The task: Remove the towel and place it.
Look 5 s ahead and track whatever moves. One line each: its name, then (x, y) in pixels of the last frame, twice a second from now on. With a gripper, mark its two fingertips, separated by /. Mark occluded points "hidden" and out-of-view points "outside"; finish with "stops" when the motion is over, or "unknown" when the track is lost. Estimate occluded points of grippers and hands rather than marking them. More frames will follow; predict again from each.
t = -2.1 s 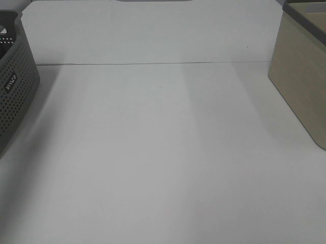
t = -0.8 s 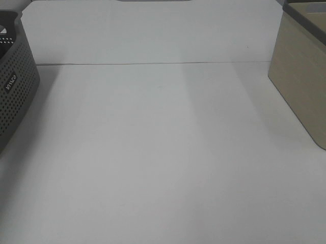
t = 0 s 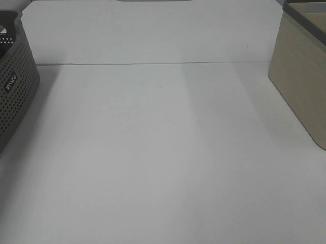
dark navy towel: (2, 52) (2, 52) (2, 52) (2, 52) (6, 37) (45, 34) (80, 44) (90, 52) (95, 51) (97, 51) (98, 50)
right gripper: outside outside outside outside outside outside (265, 115)/(286, 80) (202, 68)/(215, 45) (172, 57)/(186, 40) (160, 58)/(175, 44) (153, 74)/(166, 64)

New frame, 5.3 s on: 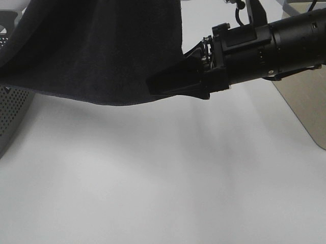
dark navy towel: (99, 50) (98, 47) (102, 32) (132, 38) (170, 58) (179, 57) (169, 42) (168, 40) (164, 37) (159, 36) (156, 37)
right gripper: (148, 85)/(160, 77) (146, 66)/(149, 63) (170, 29)/(172, 26) outside outside outside outside outside outside outside outside

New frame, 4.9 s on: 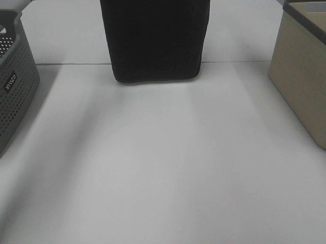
dark navy towel: (155, 37) (158, 38) (158, 39) (154, 38) (152, 42) (151, 50) (158, 80) (164, 127) (164, 154) (165, 177) (166, 176)
left gripper: outside outside outside outside outside outside (25, 68)/(30, 60) (25, 146)/(31, 137) outside outside outside
right gripper: outside outside outside outside outside outside (289, 36)/(293, 41) (297, 97)/(302, 104) outside outside outside

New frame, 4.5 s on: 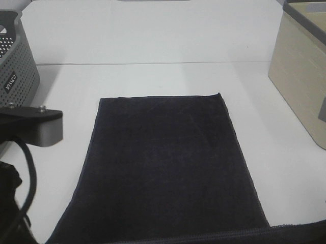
left gripper: outside outside outside outside outside outside outside outside outside (34, 99)/(72, 97) (53, 101)/(86, 99)
right gripper: outside outside outside outside outside outside outside outside outside (250, 78)/(287, 80) (239, 82)/(271, 86)

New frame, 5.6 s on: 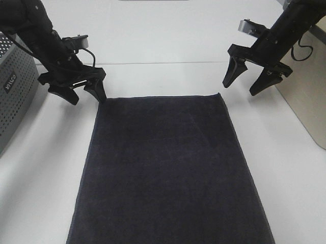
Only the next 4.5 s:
dark navy towel: (167, 176) (167, 176) (167, 176) (167, 176) (167, 176) (167, 176) (170, 167) (171, 158) (171, 151) (171, 154)
left gripper: (75, 104)/(103, 101) (84, 106)/(111, 102) (91, 108)/(116, 104) (99, 109)/(120, 105) (118, 109)/(125, 108) (122, 108)/(125, 107) (121, 81)/(124, 80) (120, 54)/(123, 52) (118, 44)/(121, 42) (118, 53)/(121, 51)
right gripper: (225, 86)/(252, 95) (222, 94)/(249, 102) (218, 99)/(243, 106) (211, 100)/(232, 106) (206, 104)/(213, 106) (205, 104)/(208, 105) (204, 76)/(207, 77) (203, 50)/(206, 52) (203, 37)/(205, 39) (202, 42)/(204, 44)

